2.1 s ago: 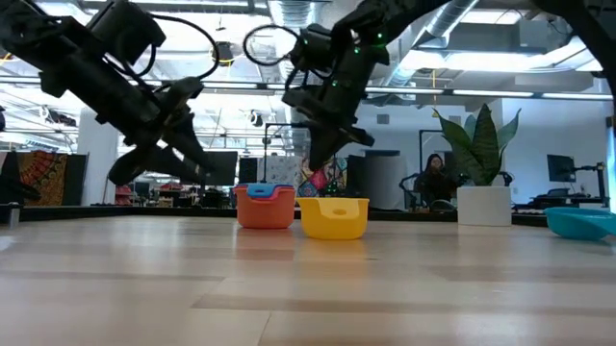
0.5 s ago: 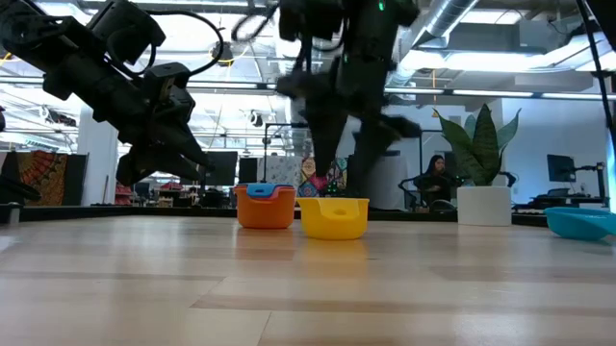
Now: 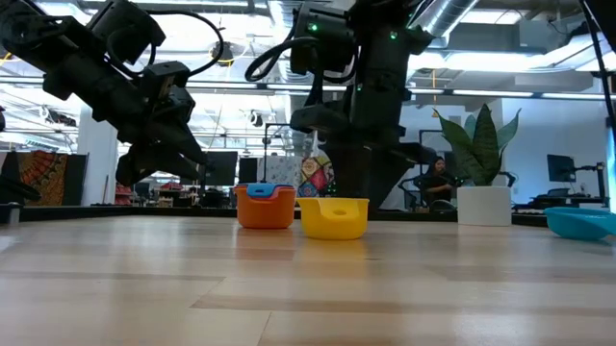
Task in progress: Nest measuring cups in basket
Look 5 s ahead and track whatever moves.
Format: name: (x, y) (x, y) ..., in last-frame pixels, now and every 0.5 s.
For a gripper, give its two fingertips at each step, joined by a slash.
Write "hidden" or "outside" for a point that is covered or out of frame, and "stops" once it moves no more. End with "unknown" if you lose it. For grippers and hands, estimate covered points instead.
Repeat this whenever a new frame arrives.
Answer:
yellow measuring cup: (333, 218) (315, 191) (287, 160) (269, 144) (265, 159) (264, 181) (264, 194) stops
robot's left gripper: (199, 175)/(205, 163) (201, 175)/(208, 164) (202, 176)/(209, 165) (202, 176)/(211, 165) (203, 176)/(212, 165) (203, 176)/(212, 164) (199, 176)/(208, 163) (210, 194)/(220, 181) (249, 193)/(259, 179) (253, 167)/(262, 153) (224, 151)/(234, 139)
robot's right gripper: (345, 216)/(369, 219) (341, 205)/(346, 206) (290, 146)/(293, 148) (274, 142)/(277, 144) (278, 161)/(284, 165) (281, 164)/(291, 169) (307, 176)/(323, 183) (331, 184)/(346, 187) (333, 182)/(344, 185) (325, 199)/(338, 201) (324, 201)/(336, 202)

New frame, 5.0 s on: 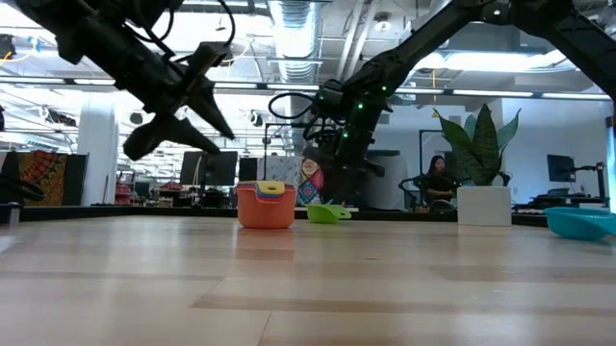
green measuring cup: (327, 213) (326, 213) (327, 213) (327, 212) (315, 181) (277, 147) (269, 148) (265, 187) stops
robot's left gripper: (224, 151)/(234, 139) (219, 145)/(229, 134) (219, 145)/(229, 134) (220, 146)/(230, 135) (219, 147)/(229, 136) (217, 150)/(226, 140) (216, 151)/(225, 140) (216, 151)/(225, 140) (211, 168)/(220, 157) (241, 198)/(250, 186) (258, 182)/(266, 168)
robot's right gripper: (324, 201)/(336, 202) (327, 203)/(334, 204) (329, 205)/(337, 206) (333, 213)/(335, 214) (321, 183)/(322, 183) (287, 153)/(287, 154) (279, 157)/(283, 159) (272, 153)/(289, 162) (337, 141)/(350, 144) (385, 136)/(392, 134) (414, 144)/(417, 144)

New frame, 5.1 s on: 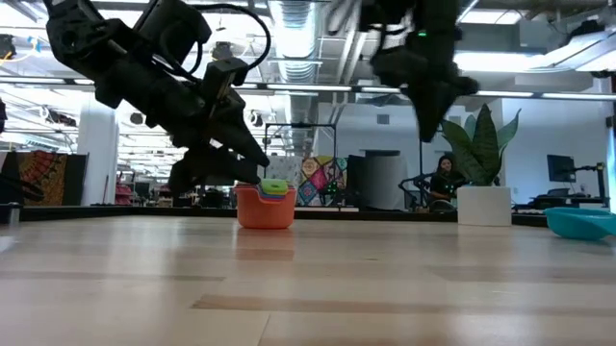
teal measuring cup: (582, 224) (582, 224) (582, 224) (559, 218) (444, 186) (328, 156) (271, 153) (270, 169) (270, 184) stops
robot's left gripper: (259, 181)/(266, 167) (264, 168)/(270, 153) (259, 118)/(264, 103) (248, 121)/(254, 108) (246, 126)/(252, 113) (240, 135)/(247, 122) (239, 136)/(246, 123) (237, 138)/(245, 125) (237, 138)/(245, 125) (235, 140)/(242, 128) (232, 147)/(238, 137)
robot's right gripper: (425, 143)/(427, 143) (521, 169)/(530, 169) (572, 198)/(592, 193) (587, 229)/(603, 226) (447, 179)/(448, 180) (335, 167)/(336, 167) (280, 166)/(283, 168) (278, 173)/(281, 175) (274, 171)/(290, 180) (345, 133)/(361, 138) (562, 144)/(575, 148)

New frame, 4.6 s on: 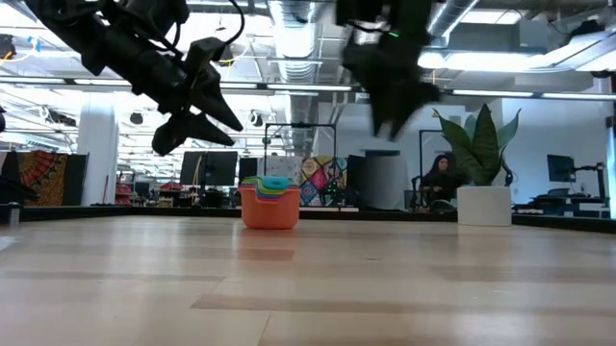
purple measuring cup: hidden hidden hidden hidden hidden hidden (348, 132) (293, 142) (271, 154) (261, 173) (252, 180)
robot's left gripper: (234, 142)/(241, 130) (232, 147)/(238, 137) (232, 147)/(237, 137) (232, 147)/(237, 137) (232, 147)/(237, 137) (230, 147)/(236, 136) (223, 156)/(230, 146) (222, 156)/(230, 146) (221, 159)/(228, 149) stops
robot's right gripper: (374, 137)/(390, 142) outside outside outside outside (415, 165)/(417, 166) (361, 144)/(362, 145) (291, 148)/(292, 148) (274, 158)/(276, 160) (272, 159)/(280, 165) (275, 158)/(283, 164)

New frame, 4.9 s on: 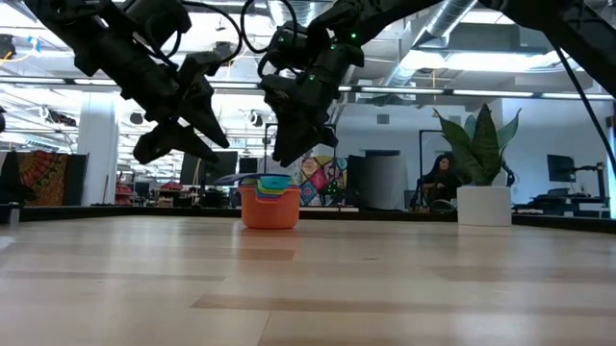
purple measuring cup: (252, 180) (252, 180) (253, 180) (260, 180) (262, 180) (262, 180) (269, 180) stops
robot's left gripper: (219, 158)/(227, 147) (196, 180)/(206, 172) (219, 195)/(229, 186) (229, 190)/(239, 179) (240, 179)/(250, 168) (223, 190)/(233, 179) (230, 198)/(240, 187) (232, 194)/(242, 182) (205, 176)/(215, 165) stops
robot's right gripper: (274, 161)/(282, 167) (329, 157)/(335, 159) (335, 195)/(338, 196) (291, 182)/(292, 182) (292, 182)/(293, 183) (316, 190)/(317, 191) (298, 184)/(299, 184) (315, 185)/(317, 186) (332, 155)/(336, 158) (321, 158)/(326, 168) (309, 127)/(325, 176)

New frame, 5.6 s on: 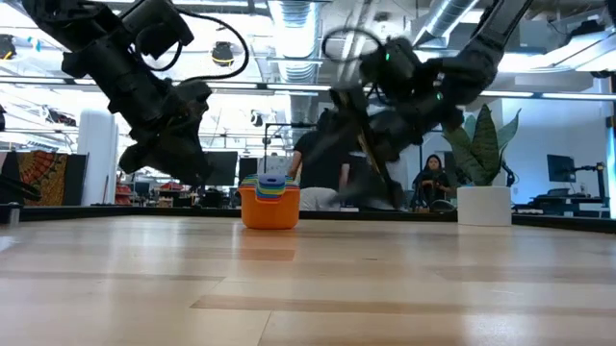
orange measuring cup: (269, 209) (269, 209) (269, 208) (268, 205) (267, 202) (266, 199) (233, 162) (167, 119) (100, 77) (34, 34) (11, 51)
pink measuring cup: (269, 204) (269, 204) (269, 203) (267, 199) (266, 195) (264, 194) (232, 154) hidden hidden hidden hidden
blue measuring cup: (269, 199) (269, 199) (269, 198) (267, 195) (265, 191) (263, 190) (232, 150) hidden hidden hidden hidden
yellow measuring cup: (269, 195) (269, 195) (269, 194) (267, 191) (264, 187) (262, 186) (232, 146) hidden hidden hidden hidden
green measuring cup: (269, 190) (269, 190) (268, 190) (266, 187) (263, 184) (261, 183) (232, 142) hidden hidden hidden hidden
teal measuring cup: (269, 185) (269, 185) (269, 184) (266, 182) (263, 179) (261, 179) (232, 138) hidden hidden hidden hidden
purple measuring cup: (270, 180) (270, 180) (269, 179) (266, 176) (262, 173) (261, 174) (232, 134) hidden hidden hidden hidden
robot's left gripper: (201, 183)/(209, 176) (197, 187)/(205, 180) (196, 187)/(205, 181) (198, 186)/(207, 178) (213, 173)/(221, 163) (216, 186)/(224, 175) (189, 92)/(192, 89) (132, 72)/(132, 70) (110, 62)/(110, 60) (100, 68)/(100, 67) (84, 57)/(83, 55)
robot's right gripper: (304, 163)/(325, 203) (256, 157)/(275, 216) (246, 162)/(260, 212) (248, 172)/(259, 210) (251, 182)/(257, 202) (251, 182)/(254, 195) (220, 132)/(221, 146) (142, 45)/(147, 62) outside outside outside

